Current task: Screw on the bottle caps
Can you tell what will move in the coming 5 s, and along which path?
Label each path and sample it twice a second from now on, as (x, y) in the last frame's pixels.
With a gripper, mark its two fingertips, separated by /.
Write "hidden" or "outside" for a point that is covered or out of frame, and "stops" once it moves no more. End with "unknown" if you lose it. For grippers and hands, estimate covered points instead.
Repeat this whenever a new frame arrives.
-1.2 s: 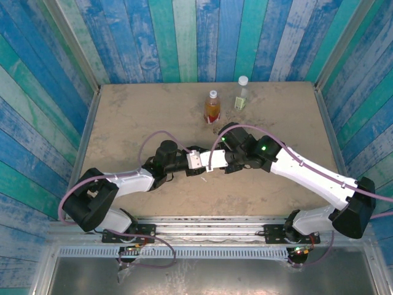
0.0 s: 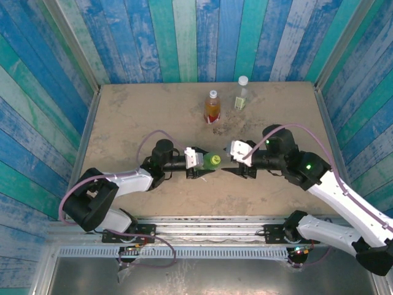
green plastic bottle: (211, 161) (211, 166) (212, 166) (212, 159) (212, 149) (217, 150) (217, 154) (217, 155) (217, 155) (215, 144) (215, 129)
yellow bottle cap: (216, 160) (216, 163) (215, 161) (215, 152) (216, 140) (222, 140) (223, 145) (223, 146) (223, 146) (222, 133) (222, 119)
robot's left gripper: (213, 156)/(215, 170) (218, 159)/(216, 174) (218, 160)/(216, 175) (214, 148)/(217, 162) (214, 138)/(220, 152) (223, 141)/(223, 156) (223, 148)/(222, 162) (223, 147)/(222, 162) (223, 147)/(222, 162) (223, 143)/(223, 158) (217, 119)/(225, 131)
robot's right gripper: (222, 168)/(224, 151) (219, 170)/(218, 157) (213, 168)/(211, 159) (211, 154)/(214, 147) (211, 148)/(221, 137) (220, 147)/(223, 132) (216, 150)/(217, 142) (216, 151)/(216, 141) (215, 152)/(215, 142) (214, 146)/(215, 139) (215, 115)/(221, 111)

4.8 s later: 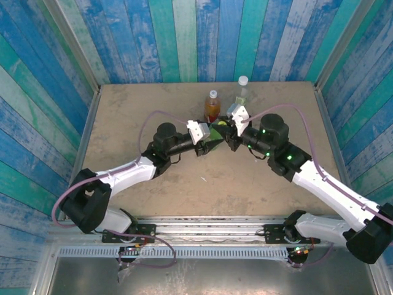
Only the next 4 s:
green plastic bottle: (214, 135) (216, 127) (217, 143) (217, 145) (218, 140) (218, 133) stops
yellow bottle cap: (222, 124) (223, 117) (224, 133) (223, 135) (223, 129) (221, 118) (217, 117) stops
robot's left gripper: (218, 126)/(223, 139) (216, 115)/(224, 128) (221, 134)/(223, 148) (222, 137)/(223, 151) (220, 131)/(223, 154) (193, 143)/(204, 160) (184, 140)/(198, 155) (175, 135)/(191, 148) (145, 129)/(166, 133)
robot's right gripper: (213, 125)/(218, 119) (219, 118)/(229, 108) (225, 136)/(229, 123) (220, 140)/(223, 129) (219, 137)/(221, 130) (218, 118)/(222, 113) (213, 121)/(217, 117) (210, 124)/(219, 113) (245, 117)/(263, 109)

